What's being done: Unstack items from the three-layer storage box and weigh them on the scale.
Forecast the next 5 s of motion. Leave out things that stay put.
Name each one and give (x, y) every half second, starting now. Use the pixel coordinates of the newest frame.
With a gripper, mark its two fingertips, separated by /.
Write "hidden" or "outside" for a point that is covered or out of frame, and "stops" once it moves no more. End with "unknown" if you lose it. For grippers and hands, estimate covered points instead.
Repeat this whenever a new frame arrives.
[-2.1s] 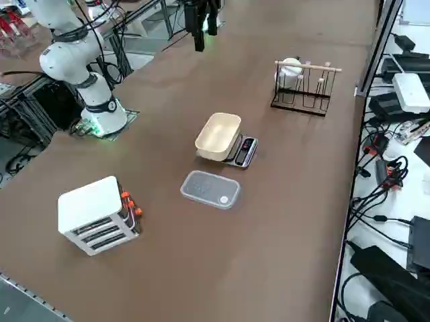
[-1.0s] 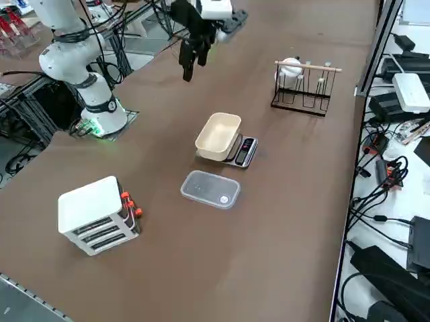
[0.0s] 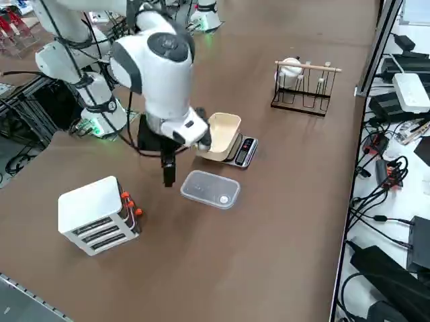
translucent drawer with orange handle: (100, 204) (100, 204) (100, 204) (100, 204) (100, 204) (100, 204) (100, 204) (101, 203) (103, 203) (115, 197) (128, 192)
gripper: (168, 185)/(167, 161) (145, 189)/(143, 168) (130, 201)/(128, 187) (126, 202)/(125, 189) (126, 203)/(125, 190) (126, 203)/(125, 192) (126, 200)/(126, 197) (127, 199)/(126, 197) (133, 197)/(133, 194) (162, 183)/(161, 181) (168, 182)/(167, 178)

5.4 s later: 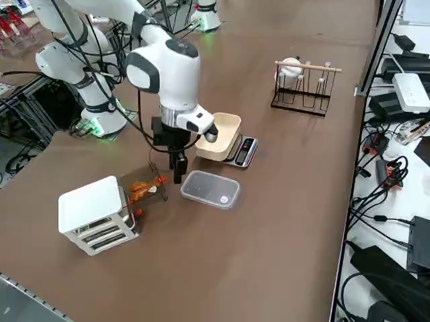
orange-brown toy chicken piece: (142, 189) (142, 189) (142, 189) (142, 189) (142, 190) (141, 184) (139, 172) (175, 131) (190, 136) (205, 141) (216, 144)
gripper: (177, 182)/(173, 169) (160, 174)/(155, 155) (138, 189)/(136, 171) (148, 195)/(145, 178) (149, 199)/(146, 183) (149, 196)/(147, 187) (148, 178)/(147, 169) (180, 138)/(182, 128) (210, 126)/(214, 118) (217, 138)/(222, 130) (215, 141)/(226, 123)

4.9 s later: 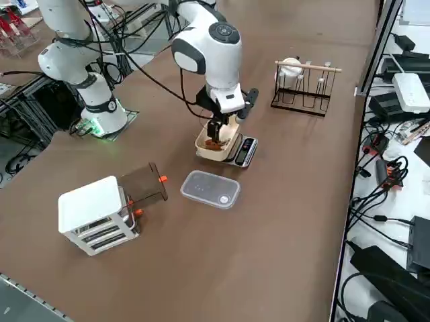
translucent drawer with orange handle: (137, 188) (137, 188) (137, 188) (136, 189) (129, 192) (117, 197) (105, 202) (102, 203) stops
gripper: (216, 141)/(226, 124) (202, 143)/(207, 130) (178, 152)/(178, 152) (165, 170)/(165, 169) (154, 180)/(154, 179) (139, 188)/(139, 188) (132, 191)/(132, 191) (126, 194)/(126, 193) (132, 191)/(132, 190) (152, 193)/(151, 181) (139, 209)/(138, 195)

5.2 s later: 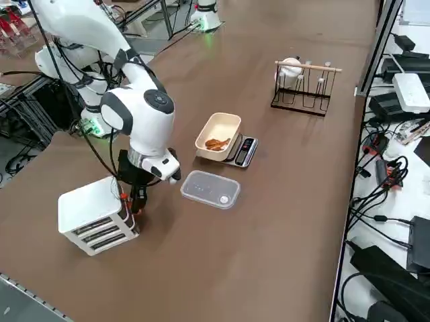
translucent drawer with orange handle: (107, 214) (107, 214) (107, 214) (107, 214) (107, 214) (113, 211) (121, 208) (129, 205) (136, 202) (142, 199) (142, 199)
beige toy food piece: hidden hidden hidden hidden hidden hidden hidden (140, 203) (146, 201) (153, 198) (153, 198)
gripper: (134, 212)/(133, 198) (132, 213)/(131, 199) (132, 213)/(131, 199) (132, 212)/(131, 201) (132, 208)/(132, 205) (132, 208)/(132, 205) (136, 207)/(136, 204) (154, 199)/(154, 196) (168, 194)/(168, 192) (172, 194)/(172, 187) (172, 190)/(171, 169)

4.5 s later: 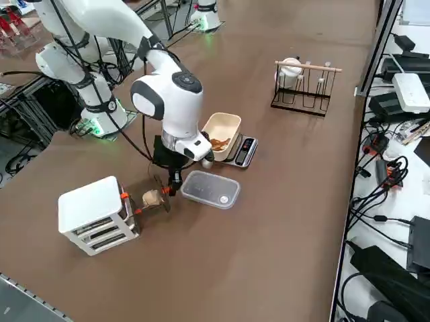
beige toy food piece: (153, 198) (153, 198) (153, 198) (153, 198) (153, 198) (153, 198) (153, 198) (153, 198) (153, 186) (168, 172) (188, 160)
gripper: (172, 194)/(172, 187) (172, 190)/(171, 169) (140, 200)/(142, 179) (143, 204)/(144, 184) (146, 207)/(147, 188) (147, 209)/(148, 191) (148, 210)/(149, 192) (149, 209)/(150, 194) (147, 199)/(148, 184) (171, 157)/(173, 141) (205, 132)/(210, 119)

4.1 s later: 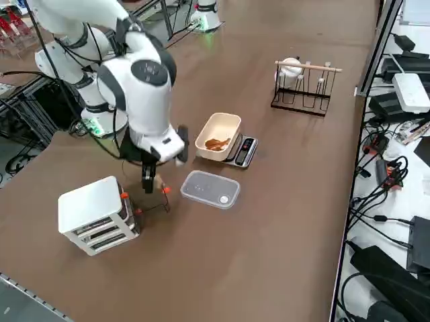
translucent drawer with orange handle: (142, 199) (142, 199) (142, 199) (142, 199) (142, 199) (142, 199) (142, 199) (134, 203) (122, 207) (112, 212) (107, 214)
beige toy food piece: (153, 182) (173, 169) (193, 157) (212, 144) hidden hidden hidden hidden hidden hidden hidden
gripper: (149, 191)/(151, 175) (181, 147)/(184, 132) (211, 132)/(216, 119) (213, 142)/(221, 121) (205, 143)/(209, 127) (173, 160)/(173, 159) (171, 175)/(171, 174) (162, 186)/(162, 186) (147, 193)/(147, 193) (135, 198)/(135, 198) (131, 200)/(131, 200)

